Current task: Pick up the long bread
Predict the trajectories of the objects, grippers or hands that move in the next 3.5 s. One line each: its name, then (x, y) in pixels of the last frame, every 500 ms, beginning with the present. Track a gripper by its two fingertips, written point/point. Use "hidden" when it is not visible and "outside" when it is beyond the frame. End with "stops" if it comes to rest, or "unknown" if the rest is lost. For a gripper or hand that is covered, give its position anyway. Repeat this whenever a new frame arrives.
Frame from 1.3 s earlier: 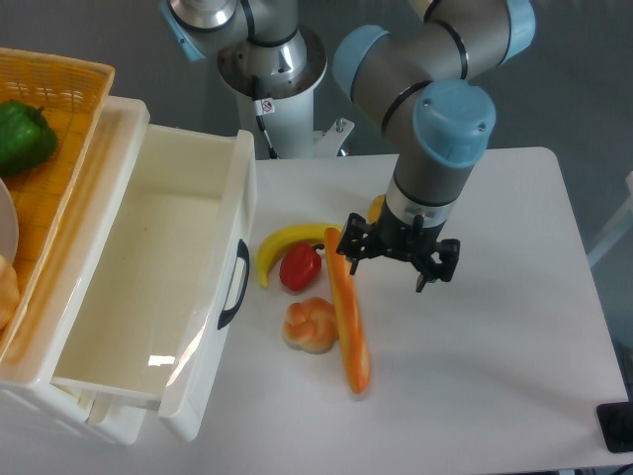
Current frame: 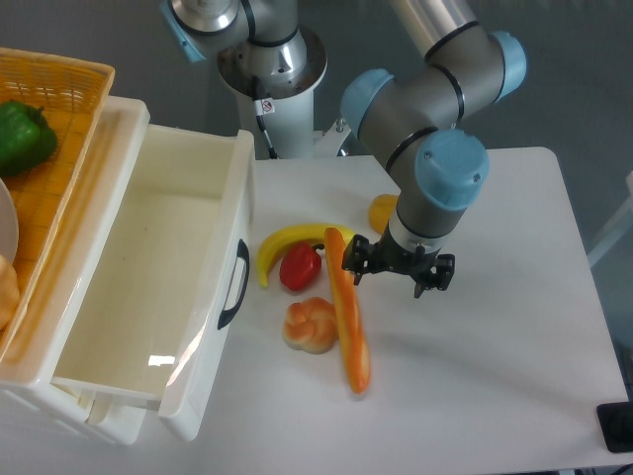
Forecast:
long baguette bread: (347, 310) (347, 310) (347, 310) (347, 310) (347, 310) (356, 309) (370, 307) (383, 305)
black robot gripper: (356, 285)/(416, 298) (347, 297)/(405, 307) (334, 300)/(389, 310) (329, 303)/(378, 311) (333, 305)/(369, 313) (351, 307)/(365, 310) (367, 304)/(382, 306) (382, 301)/(397, 303)

